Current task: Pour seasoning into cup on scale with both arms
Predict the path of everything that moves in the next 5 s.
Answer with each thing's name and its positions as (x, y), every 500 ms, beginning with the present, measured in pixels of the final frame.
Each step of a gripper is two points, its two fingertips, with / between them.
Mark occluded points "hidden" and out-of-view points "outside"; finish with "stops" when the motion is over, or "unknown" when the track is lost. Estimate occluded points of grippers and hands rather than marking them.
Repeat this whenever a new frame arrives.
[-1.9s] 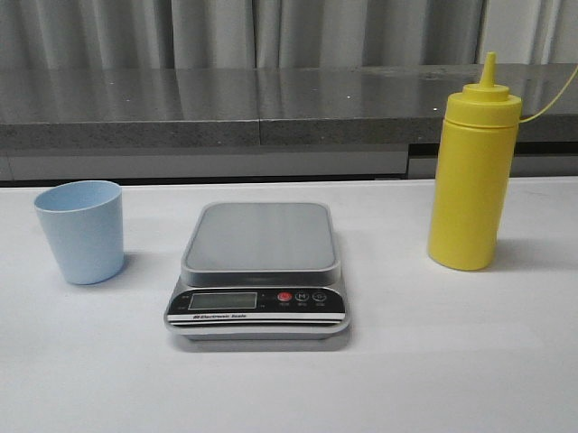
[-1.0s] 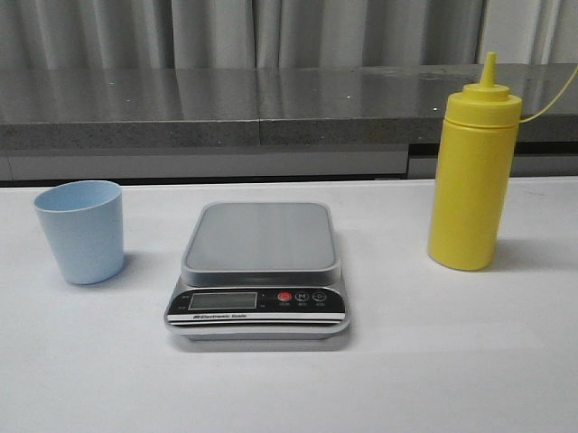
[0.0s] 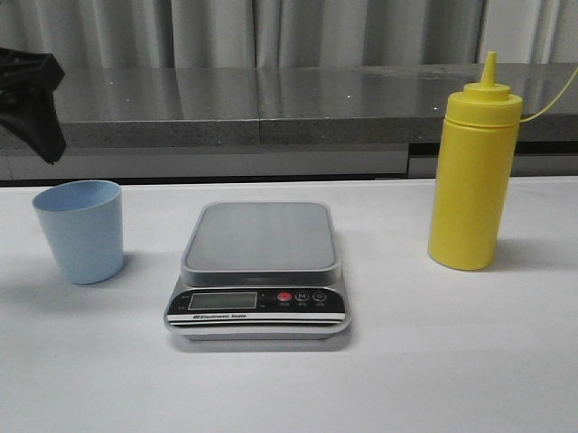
light blue cup: (82, 232) (80, 232) (76, 229) (134, 159) (218, 146) (251, 180) (253, 189) stops
robot's left gripper: outside/(36, 151) (2, 228)/(57, 224) (33, 231)/(39, 231) (81, 143)/(85, 142) (214, 125)/(218, 125) (218, 159)/(233, 160) (211, 124)/(241, 124) (188, 20)/(189, 19) outside outside outside

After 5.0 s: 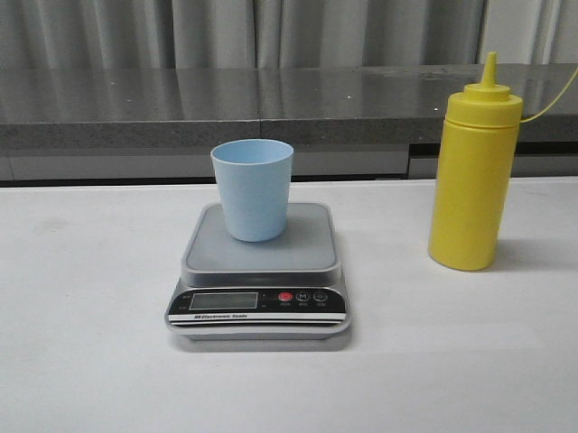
yellow squeeze bottle: (473, 175) (473, 175) (473, 175) (473, 175) (473, 175) (473, 175) (473, 175) (469, 173) (461, 169) (457, 166) (459, 152)
robot's right gripper: outside outside outside outside outside outside (576, 134)/outside (482, 172)/(548, 172) (429, 167)/(488, 167) (420, 170)/(472, 171) (427, 169)/(475, 170)

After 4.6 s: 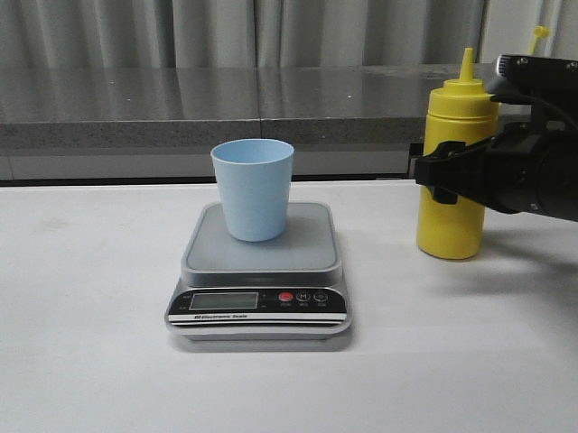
yellow squeeze bottle: (457, 166) (460, 149) (422, 146) (395, 137) (404, 103) (379, 83) (368, 78) (364, 80) (380, 94) (414, 93) (448, 112)
robot's right gripper: (425, 171)/(472, 173) (428, 157)/(476, 156) (369, 153)/(407, 128) (379, 170)/(397, 126) (395, 132)/(397, 81) (373, 115)/(356, 62) (372, 108)/(354, 54) (369, 102)/(345, 50) (368, 130)/(378, 78) (384, 102)/(423, 76) (434, 123)/(481, 110)

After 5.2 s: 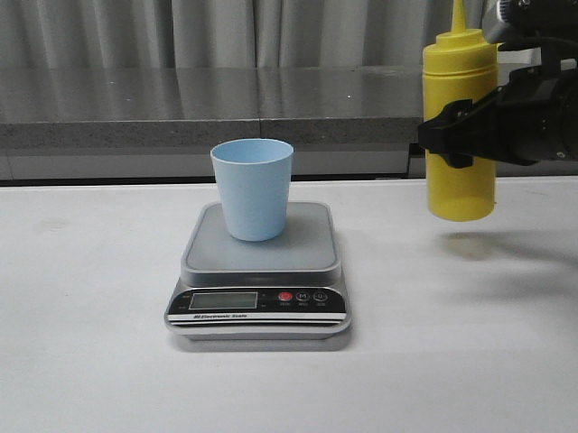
yellow squeeze bottle: (461, 122) (452, 141) (443, 161) (445, 166) stops
robot's right gripper: (427, 135)/(474, 127) (411, 167)/(455, 162) (410, 173)/(453, 169) (412, 166)/(465, 161) (481, 152)/(534, 151) outside outside outside stops

